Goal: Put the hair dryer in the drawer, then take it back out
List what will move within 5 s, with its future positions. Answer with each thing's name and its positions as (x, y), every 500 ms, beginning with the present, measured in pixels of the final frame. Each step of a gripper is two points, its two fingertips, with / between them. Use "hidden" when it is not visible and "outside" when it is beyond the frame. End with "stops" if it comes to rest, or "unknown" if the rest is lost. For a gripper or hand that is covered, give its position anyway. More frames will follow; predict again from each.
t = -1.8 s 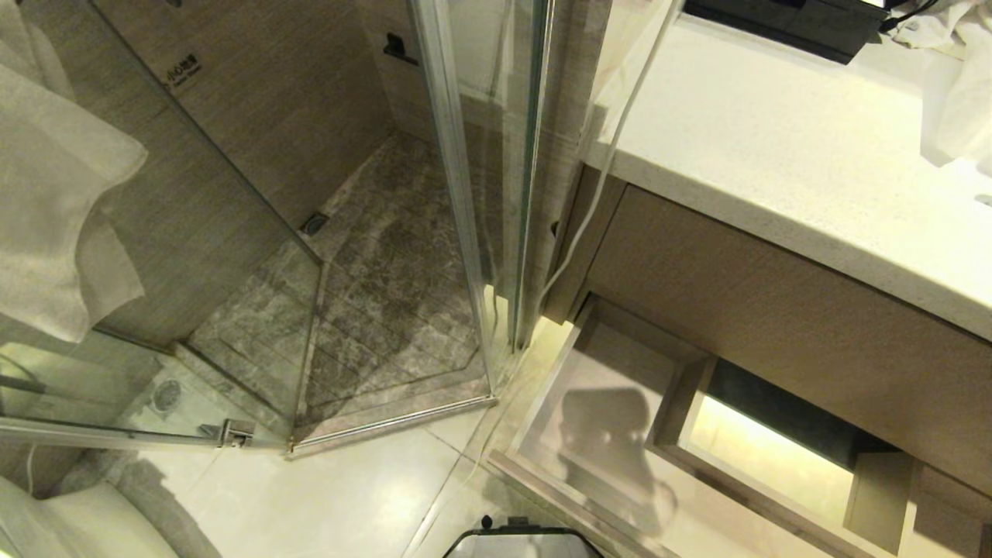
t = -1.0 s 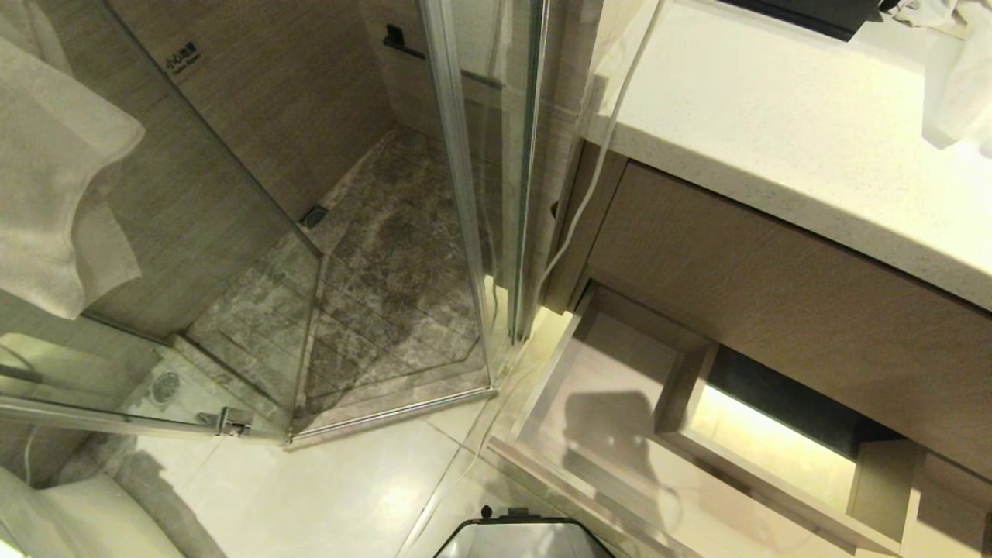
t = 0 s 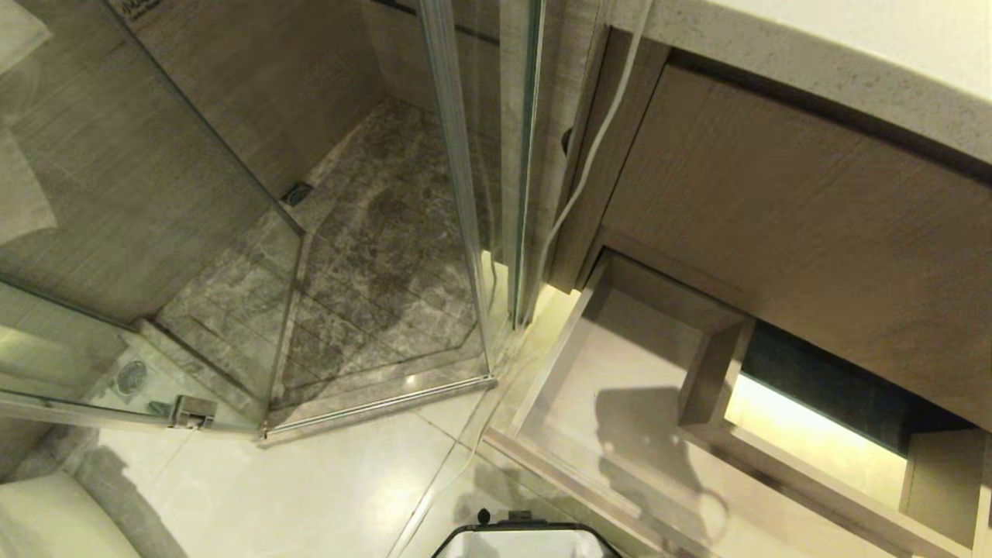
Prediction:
white hair dryer: hidden hidden hidden hidden hidden hidden (990, 302) (937, 320) (851, 314) (771, 280) (744, 291)
wooden drawer: (784, 488) (798, 494) (803, 496) (746, 443) (659, 389) (569, 361) (552, 364) stops
robot's right gripper: outside outside outside outside outside outside outside (929, 334)/(965, 323) (793, 305)/(818, 298) (749, 271)/(770, 266) (729, 285)/(748, 279)

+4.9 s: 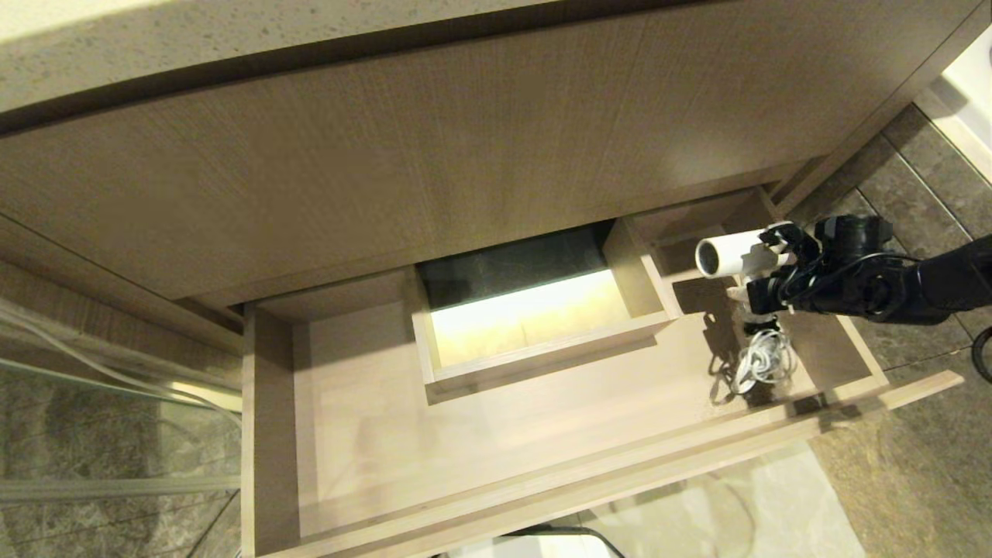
white hair dryer: (746, 290) (731, 297) (726, 302) (722, 307) (722, 307) (722, 307) (722, 307) (721, 303) (711, 282) (685, 234) (663, 191)
wooden drawer: (550, 364) (550, 364) (550, 364) (550, 364) (550, 364) (550, 364) (550, 364) (549, 358) (541, 330) (522, 271) (506, 217)
robot's right gripper: (731, 286)/(751, 280) (716, 293)/(735, 288) (707, 303)/(731, 296) (711, 285)/(749, 275) (762, 262)/(801, 252) (877, 402)/(878, 402) (869, 463)/(871, 463) (833, 443)/(835, 442) (820, 393)/(822, 393) (821, 297)/(823, 296) (845, 296)/(847, 296)

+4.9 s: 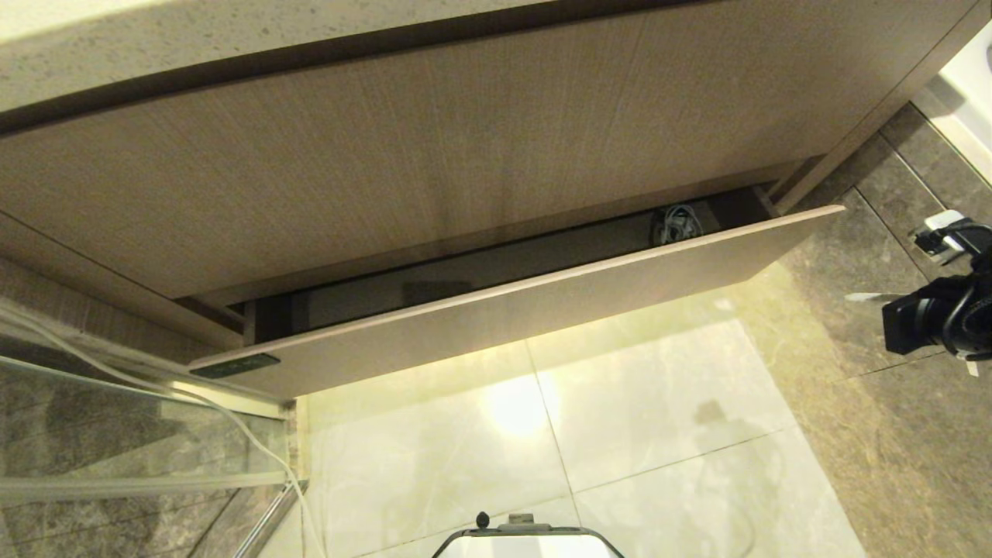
wooden drawer: (507, 222) (502, 205) (498, 188) stops
robot's right gripper: (839, 294)/(840, 294) (862, 304)/(864, 304) (894, 323)/(896, 323) (925, 377)/(927, 377) (952, 389)/(955, 388) (907, 379)/(909, 378) (822, 353)/(822, 350) (765, 276)/(765, 274) (682, 284)/(682, 282) (640, 298)/(640, 262) (612, 281)/(615, 221)

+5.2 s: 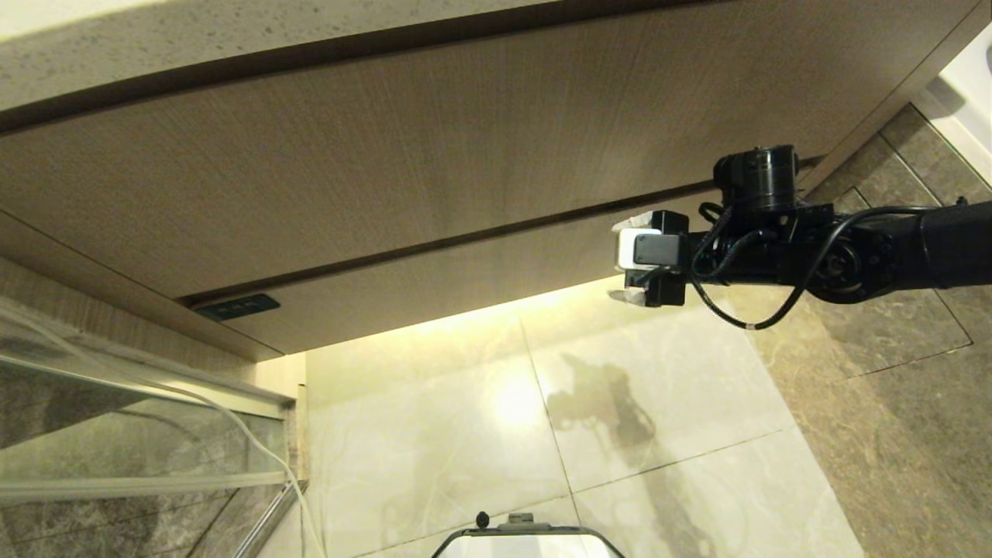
wooden drawer: (496, 183) (496, 183) (496, 183) (496, 183) (496, 183) (496, 183) (496, 183) (498, 189) (503, 206) (509, 228) (515, 250)
robot's right gripper: (606, 288)/(609, 224) (588, 277)/(596, 211) (579, 260)/(596, 197) (574, 264)/(592, 203) (570, 264)/(587, 202) (563, 266)/(578, 205) (565, 274)/(579, 215) (583, 297)/(594, 238) (594, 304)/(603, 245) (607, 330)/(611, 270) (631, 336)/(633, 274)

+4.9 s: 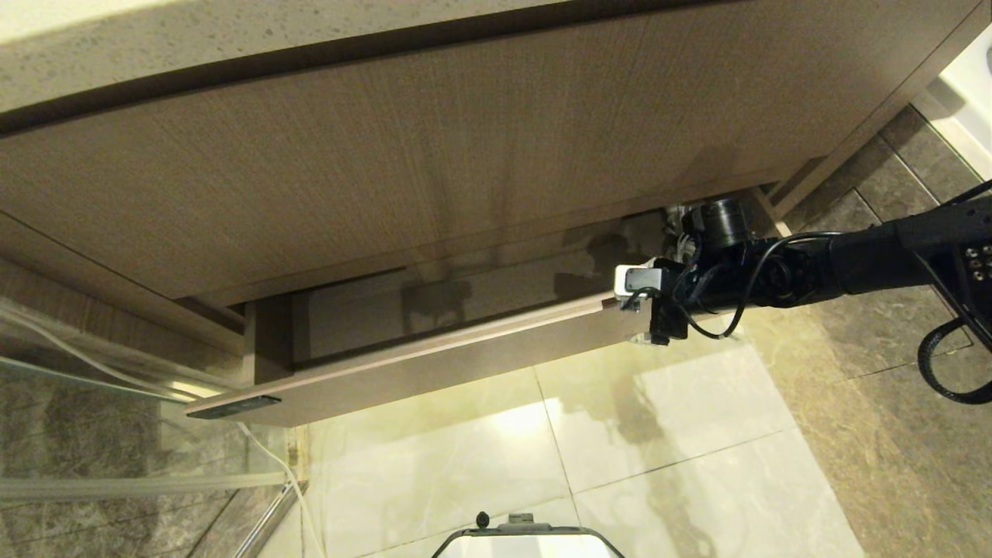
white hair dryer: (673, 214) (680, 226) (687, 243) (696, 260) (706, 277) (715, 293) (721, 302) stops
wooden drawer: (515, 248) (519, 261) (525, 282) (532, 302) (538, 322) (544, 341) (547, 355) stops
robot's right gripper: (625, 334)/(628, 272) (671, 350)/(673, 283) (725, 354)/(733, 276) (843, 347)/(874, 264) outside outside outside outside (920, 269)/(922, 268) (817, 272)/(819, 271) (785, 299)/(786, 298)

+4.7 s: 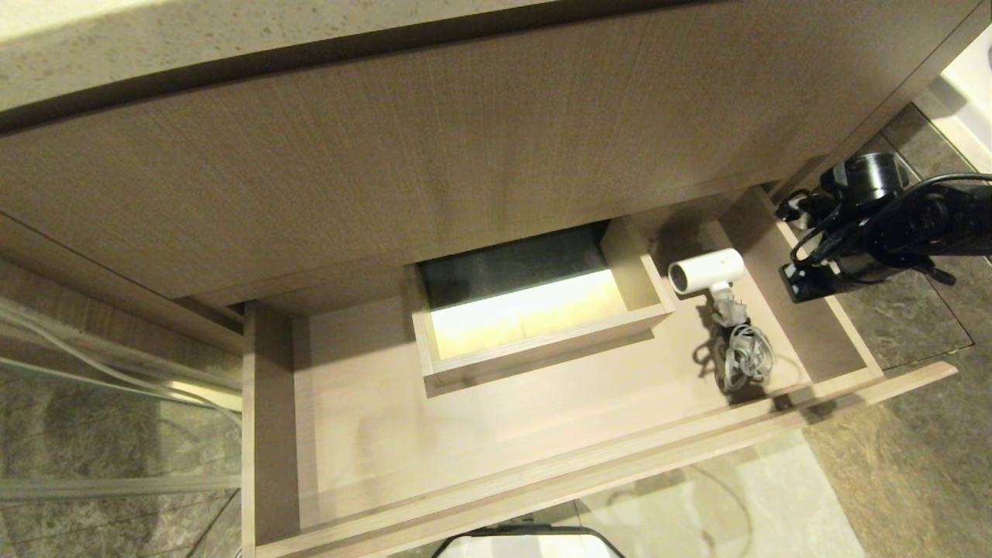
white hair dryer: (721, 302) (721, 302) (721, 302) (721, 302) (721, 302) (721, 302) (718, 303) (715, 305) (721, 301) (737, 292) (761, 281)
robot's right gripper: (803, 284)/(805, 283) (778, 304)/(780, 304) (761, 306)/(763, 306) (750, 308)/(753, 307) (727, 312)/(763, 304) (713, 316)/(761, 308) (701, 320)/(750, 311) (698, 326)/(730, 318) (711, 315)/(732, 308) (735, 300)/(757, 292) (758, 291)/(782, 281)

